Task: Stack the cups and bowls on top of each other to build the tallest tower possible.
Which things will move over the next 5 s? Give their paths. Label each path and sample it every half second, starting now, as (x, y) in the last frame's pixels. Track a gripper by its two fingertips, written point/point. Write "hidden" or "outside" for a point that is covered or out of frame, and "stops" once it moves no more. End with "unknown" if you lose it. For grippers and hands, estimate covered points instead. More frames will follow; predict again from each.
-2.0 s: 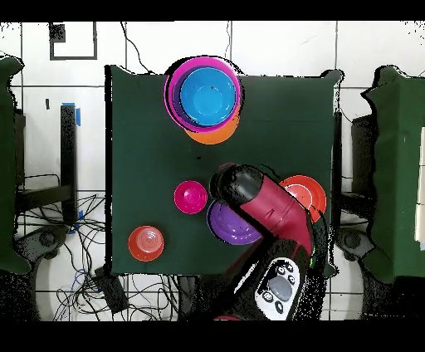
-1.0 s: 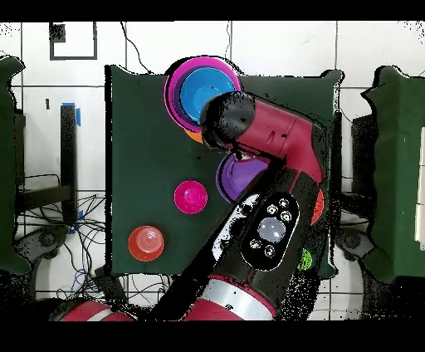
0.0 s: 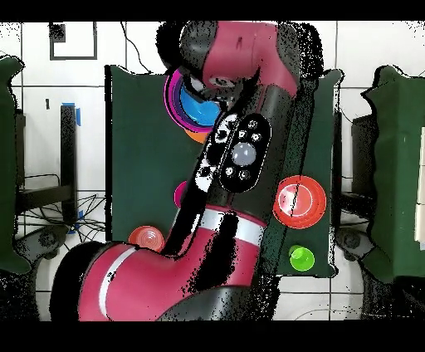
purple bowl: hidden hidden hidden (263, 154) (277, 140) (276, 125) (266, 117) (259, 112) (256, 108) (246, 103) (238, 99)
gripper: (240, 105)/(240, 105) (226, 101)/(226, 101) (244, 120)/(244, 120) (268, 122)/(268, 122) (282, 102)/(282, 102) (275, 90)/(275, 90) (259, 85)/(259, 85) (252, 80)/(252, 80) (249, 75)/(249, 75) (240, 72)/(240, 72) (222, 68)/(222, 68)

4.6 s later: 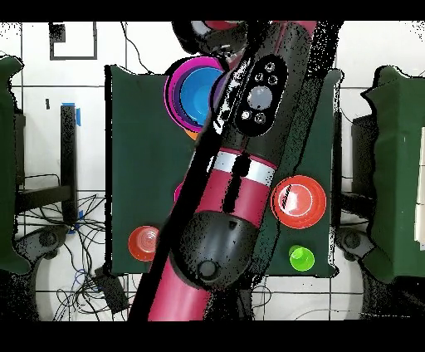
purple bowl: (243, 101) (236, 99) (234, 99) (234, 101) (229, 102) (218, 101) (212, 99) (207, 97) stops
gripper: (234, 71)/(234, 71) (219, 67)/(219, 67) (222, 67)/(222, 67) (225, 67)/(225, 67) (219, 67)/(219, 67) (208, 69)/(208, 69) (197, 65)/(197, 65) (193, 63)/(193, 63) (198, 62)/(198, 62) (200, 62)/(200, 62) (196, 54)/(200, 66)

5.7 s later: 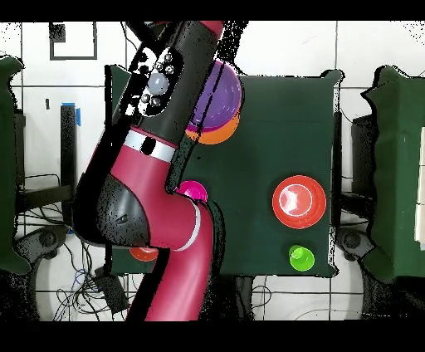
gripper: (197, 54)/(200, 66) (198, 49)/(201, 63) (190, 53)/(192, 68) (172, 69)/(174, 84) (164, 90)/(166, 105) (171, 109)/(172, 124) (179, 118)/(180, 134) (183, 130)/(184, 145) (197, 140)/(198, 155) (211, 149)/(212, 164) (220, 157)/(221, 171)

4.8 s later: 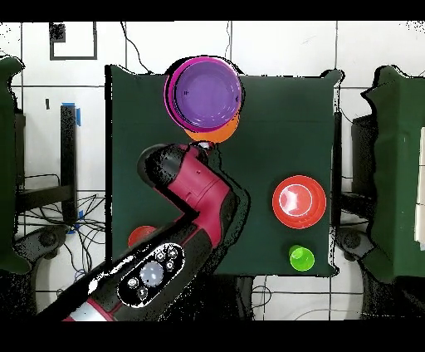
gripper: (218, 154)/(219, 169) (222, 162)/(223, 176) (222, 172)/(224, 185) (215, 172)/(217, 185) (208, 172)/(211, 185) (202, 169)/(206, 182) (201, 168)/(204, 181) (212, 174)/(215, 187) (220, 184)/(224, 196) (208, 188)/(212, 201) (192, 189)/(196, 201)

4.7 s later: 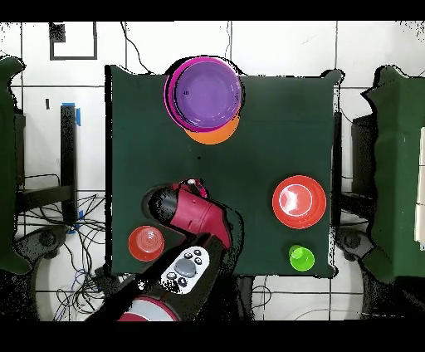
orange-red cup: (146, 243) (146, 243) (146, 243) hidden hidden (146, 243) (144, 241) (145, 242) (155, 239) (171, 233) (181, 213)
gripper: (202, 188)/(206, 200) (187, 191)/(191, 203) (172, 198)/(176, 210) (160, 209)/(163, 221) (148, 218)/(151, 230) (139, 218)/(142, 229) (138, 217)/(141, 228) (141, 224)/(141, 224) (155, 221)/(155, 221) (173, 217)/(173, 217) (185, 191)/(185, 191)

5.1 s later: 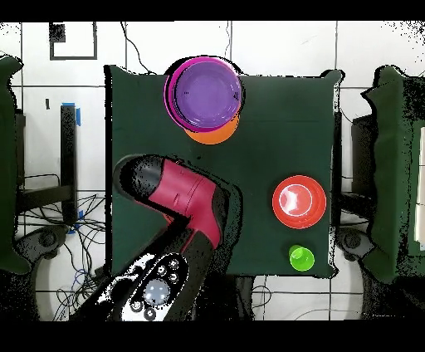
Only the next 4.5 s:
orange-red cup: (183, 208) (192, 177) (193, 144) (209, 106) (227, 84) (230, 80) (222, 81) (215, 81) hidden hidden
gripper: (188, 184)/(188, 184) (200, 153)/(200, 153) (202, 119)/(202, 119) (217, 81)/(217, 81) (233, 60)/(233, 60) (230, 59)/(230, 59) (219, 60)/(219, 60) (206, 60)/(206, 60) (187, 68)/(187, 68) (186, 70)/(186, 70)

